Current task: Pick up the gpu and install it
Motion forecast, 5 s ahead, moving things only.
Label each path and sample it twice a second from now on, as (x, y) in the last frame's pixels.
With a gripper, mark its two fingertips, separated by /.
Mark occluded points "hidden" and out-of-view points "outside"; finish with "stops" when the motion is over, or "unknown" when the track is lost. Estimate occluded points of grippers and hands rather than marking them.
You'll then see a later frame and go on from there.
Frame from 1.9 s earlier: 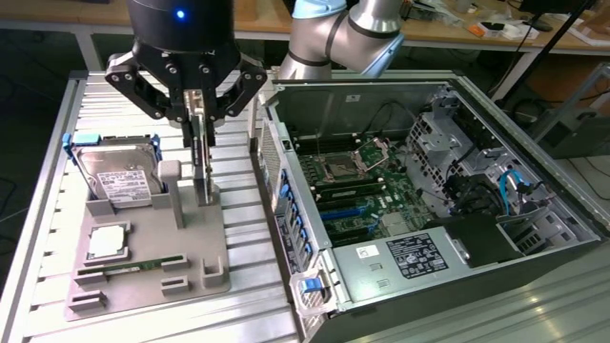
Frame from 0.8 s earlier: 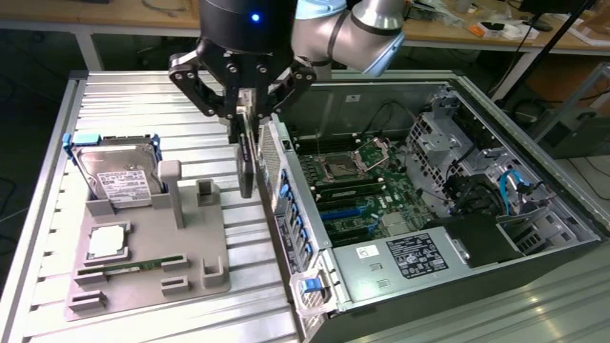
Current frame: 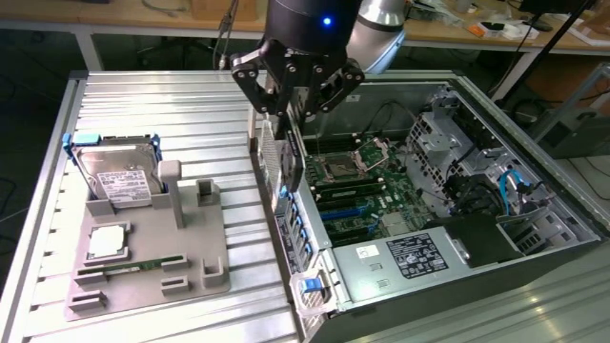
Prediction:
graphics card: (292, 142) (308, 140) (325, 139) (340, 137) (354, 135) (368, 132) (382, 130) (397, 127) (412, 124) (425, 121) (430, 120)
gripper: (295, 133)/(281, 133) (312, 132)/(298, 132) (328, 131)/(315, 131) (344, 130)/(332, 130) (359, 128)/(347, 129) (375, 127)/(363, 127) (391, 126)/(379, 126) (404, 125)/(394, 125) (419, 124)/(408, 124) (432, 123)/(422, 123) (440, 123)/(431, 122)

